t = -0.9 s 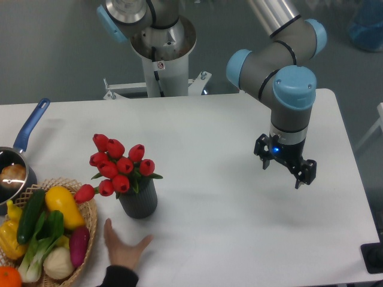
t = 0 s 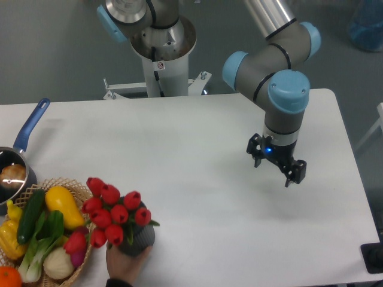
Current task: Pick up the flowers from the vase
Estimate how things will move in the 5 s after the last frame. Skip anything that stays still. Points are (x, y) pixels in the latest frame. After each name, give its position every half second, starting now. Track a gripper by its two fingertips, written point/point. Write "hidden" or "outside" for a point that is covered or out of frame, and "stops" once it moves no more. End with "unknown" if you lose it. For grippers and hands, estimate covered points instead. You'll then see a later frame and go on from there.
red tulip bouquet: (114, 218) (113, 220) (112, 222) (111, 222) (111, 222) (111, 223) (102, 225) (96, 225) (104, 207) (111, 189) (140, 178)
dark grey ribbed vase: (133, 230) (133, 232) (134, 234) (134, 236) (134, 236) (134, 236) (132, 235) (129, 233) (129, 229) (128, 225) (127, 223)
gripper: (286, 183)/(258, 165) (253, 191)/(227, 172) (216, 206)/(189, 183) (190, 208)/(162, 180) (163, 219)/(138, 186) (150, 237)/(127, 202) (123, 238)/(109, 212) (110, 222)/(108, 220) (108, 211)/(106, 209) (109, 193)/(108, 191) (132, 178)/(130, 175)

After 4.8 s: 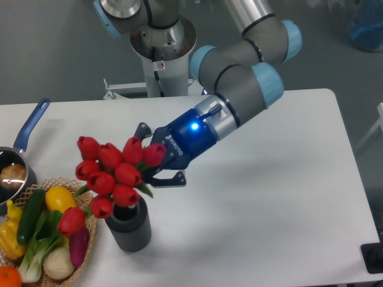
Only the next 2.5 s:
red tulip bouquet: (115, 179) (170, 177) (226, 176) (286, 178) (291, 188) (282, 194)
gripper: (121, 185)/(119, 182) (150, 171)/(148, 168) (208, 176)/(205, 173) (284, 176)/(279, 173) (296, 182)/(290, 180) (291, 182)/(286, 179)

